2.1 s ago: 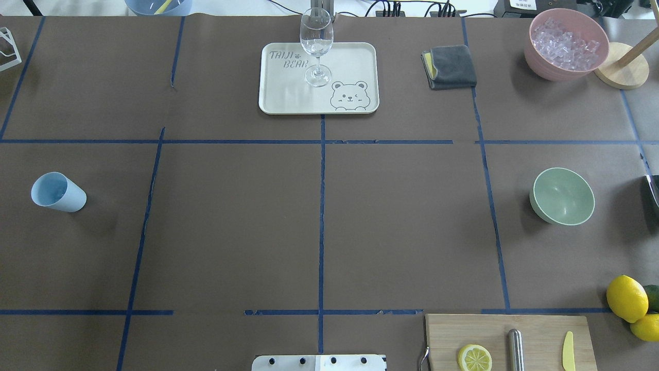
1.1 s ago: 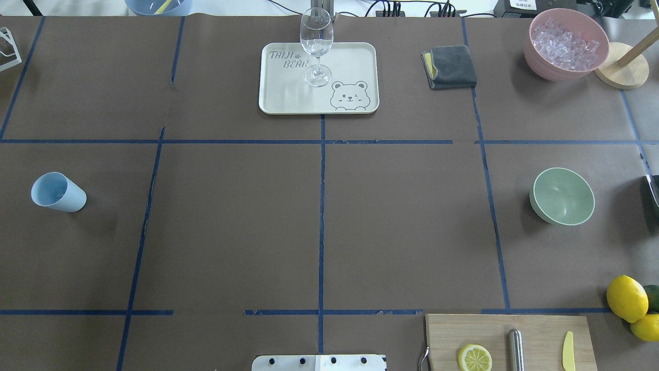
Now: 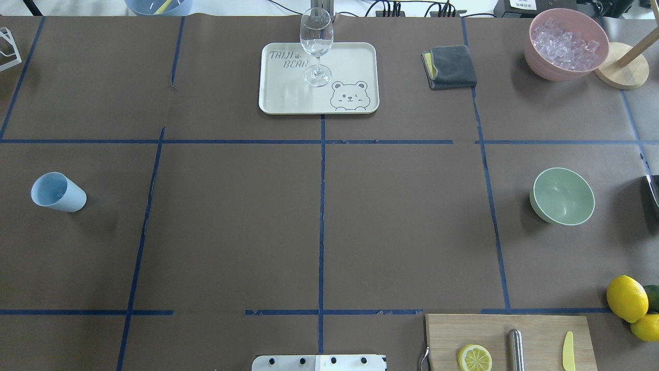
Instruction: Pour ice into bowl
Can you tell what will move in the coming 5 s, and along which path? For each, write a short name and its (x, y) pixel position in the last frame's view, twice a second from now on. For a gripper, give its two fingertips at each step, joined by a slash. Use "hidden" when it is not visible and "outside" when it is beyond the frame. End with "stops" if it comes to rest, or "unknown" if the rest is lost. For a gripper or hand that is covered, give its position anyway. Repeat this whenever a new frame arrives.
green bowl: (562, 197) (562, 197) (562, 197) (562, 197) (562, 197) (554, 193) (545, 188) (497, 169) (408, 174) (346, 186) (305, 194)
robot's right gripper: outside (652, 160)/outside (580, 176)/(617, 173) (576, 188)/(604, 186) (570, 194)/(594, 193) (577, 195)/(582, 195) (570, 189)/(572, 189) (521, 169)/(523, 169) (433, 173)/(435, 173) (362, 195)/(364, 195) (326, 200)/(328, 201)

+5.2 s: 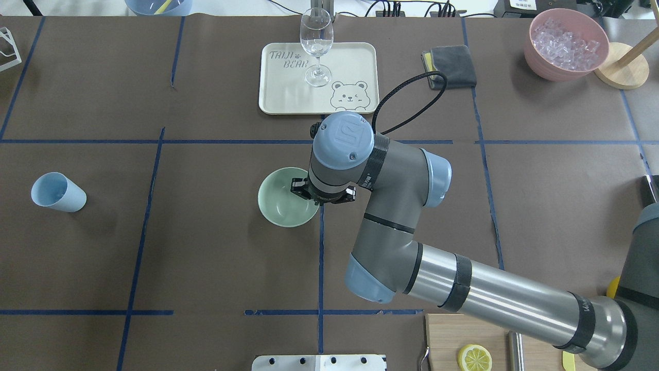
robot's left gripper: outside outside outside outside outside outside outside outside outside outside outside/(23, 144)
robot's right gripper: (319, 201)/(320, 202) (315, 203)/(317, 203) (313, 200)/(321, 201) (311, 170)/(348, 177) (392, 136)/(437, 137) (531, 97)/(574, 87) outside outside outside outside outside

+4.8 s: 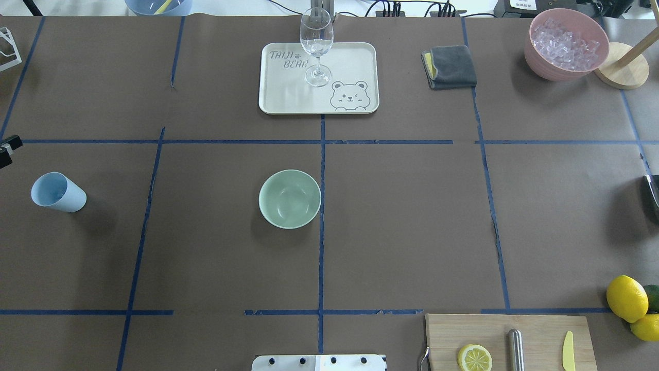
robot's left gripper: outside/(17, 140) outside/(26, 147) outside/(29, 151) outside/(35, 147) outside/(33, 145) outside/(32, 148) outside/(33, 140) outside/(35, 144) (9, 168)/(49, 170) (24, 183)/(64, 185) (31, 191)/(71, 194)

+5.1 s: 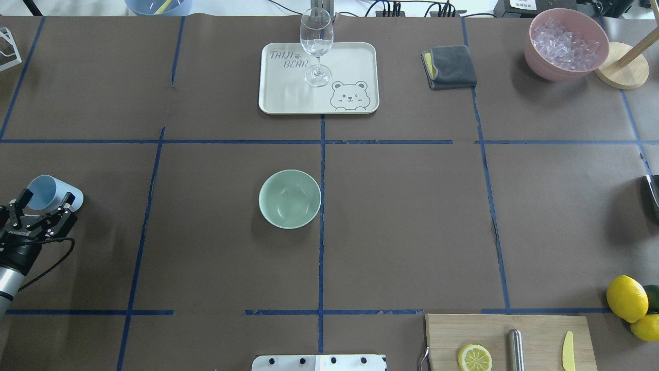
robot's left gripper: (31, 191)/(71, 194) (33, 189)/(72, 192) (30, 189)/(69, 192) (19, 188)/(58, 192) (22, 191)/(62, 195) (29, 193)/(68, 198) (44, 194)/(82, 199) (44, 195)/(82, 199) (39, 191)/(78, 195) (40, 190)/(79, 194) (45, 188)/(83, 192)

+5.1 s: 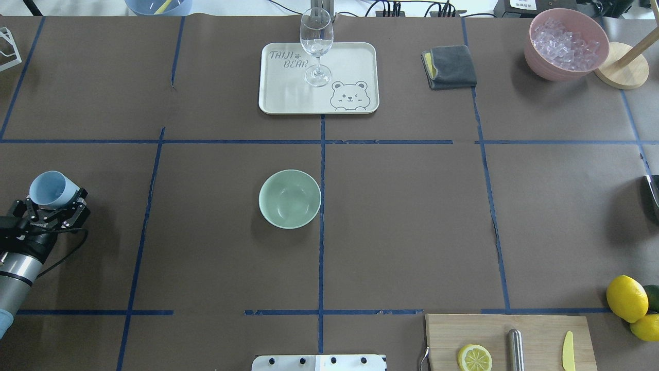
light blue cup: (55, 191) (56, 189) (57, 189) (69, 180) (82, 171) (113, 159) (175, 145) (213, 139) (234, 150) (247, 171) (248, 182)
small batch of ice cubes: hidden hidden hidden hidden hidden (117, 162) (175, 148) (211, 141) (231, 152) (243, 168) hidden
robot's left gripper: (46, 188)/(84, 191) (50, 186)/(88, 189) (53, 187)/(89, 190) (69, 185)/(95, 187) (78, 170)/(106, 177) (115, 148)/(143, 160) (172, 132)/(199, 147) (207, 124)/(231, 141) (218, 123)/(237, 144) (236, 148)/(247, 168) (238, 159)/(243, 176)

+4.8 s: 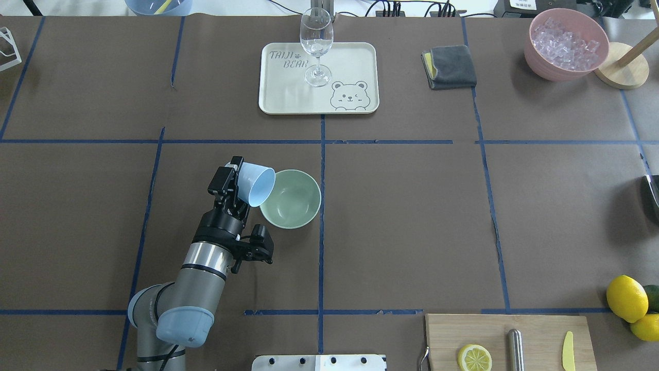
light blue cup: (250, 182) (245, 181) (242, 174) (243, 171) (243, 170) (240, 162) (223, 147) (168, 140) (112, 133) (57, 128) (31, 131)
small batch of ice cubes: hidden hidden (262, 185) (289, 205) stops
robot's left gripper: (239, 158)/(247, 176) (238, 156)/(239, 172) (238, 149)/(235, 165) (239, 147)/(234, 162) (239, 147)/(234, 161) (232, 137)/(232, 153) (219, 115)/(229, 135) (180, 105)/(199, 129) (115, 123)/(139, 143) (60, 127)/(88, 138) (35, 132)/(63, 135)

